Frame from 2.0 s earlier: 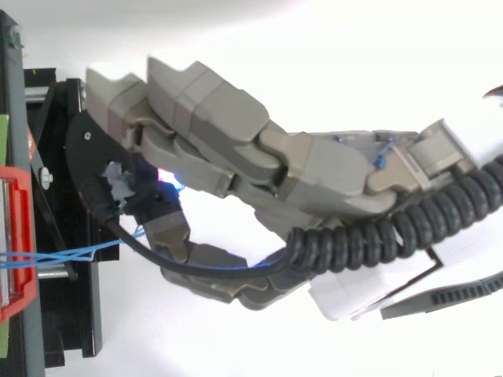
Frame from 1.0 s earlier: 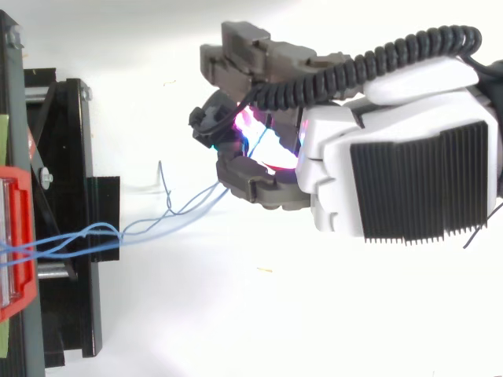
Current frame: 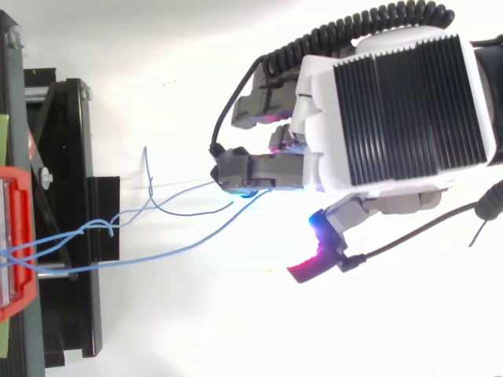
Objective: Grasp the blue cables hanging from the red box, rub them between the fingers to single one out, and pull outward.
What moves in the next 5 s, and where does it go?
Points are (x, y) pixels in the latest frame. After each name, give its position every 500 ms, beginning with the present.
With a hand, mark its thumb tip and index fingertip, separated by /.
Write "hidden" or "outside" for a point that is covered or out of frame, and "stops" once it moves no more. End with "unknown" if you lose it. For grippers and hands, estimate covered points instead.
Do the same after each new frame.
blue cable: (156, 256) (152, 265) (156, 248) (155, 247) (150, 261) (154, 189) (159, 93) (152, 158) (154, 176) (156, 213) (146, 277)
blue cable: (115, 225) (117, 227) (121, 228) (128, 240) (128, 242) (125, 228) (123, 211) (102, 222) stops
blue cable: (110, 223) (113, 224) (116, 224) (121, 235) (120, 235) (116, 233) (112, 230) (93, 237) stops
grey and white robot hand: (295, 274)/(233, 174) (282, 291)/(250, 201) (309, 300)/(276, 240) (298, 278)/(286, 247) (295, 264)/(275, 237) (293, 184)/(276, 139) (289, 86)/(281, 20) (284, 88)/(281, 66) (288, 112)/(284, 94) (292, 160)/(285, 149) (297, 269)/(286, 261)

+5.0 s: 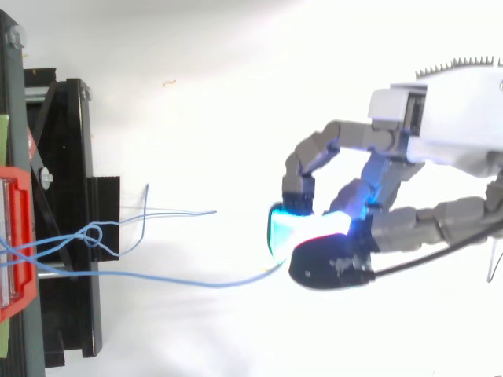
blue cable: (146, 277) (148, 288) (147, 297) (145, 304) (145, 298) (145, 291) (142, 286) (119, 319) (114, 317) (120, 292) (118, 285)
grey and white robot hand: (297, 269)/(286, 261) (301, 313)/(288, 308) (299, 318)/(288, 308) (298, 322)/(292, 308) (299, 329)/(298, 313) (298, 324)/(299, 311) (288, 322)/(289, 311) (245, 359)/(236, 342) (234, 352)/(223, 337) (244, 315)/(236, 308) (239, 305)/(225, 300)

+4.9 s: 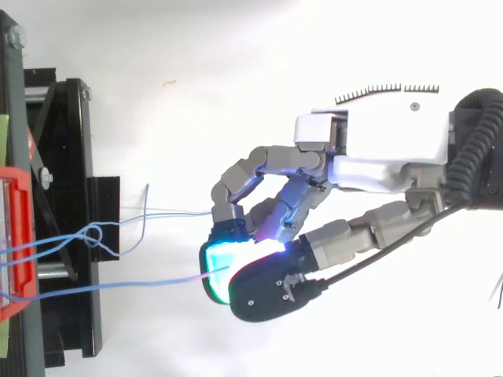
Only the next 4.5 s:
grey and white robot hand: (239, 303)/(226, 299) (239, 310)/(225, 303) stops

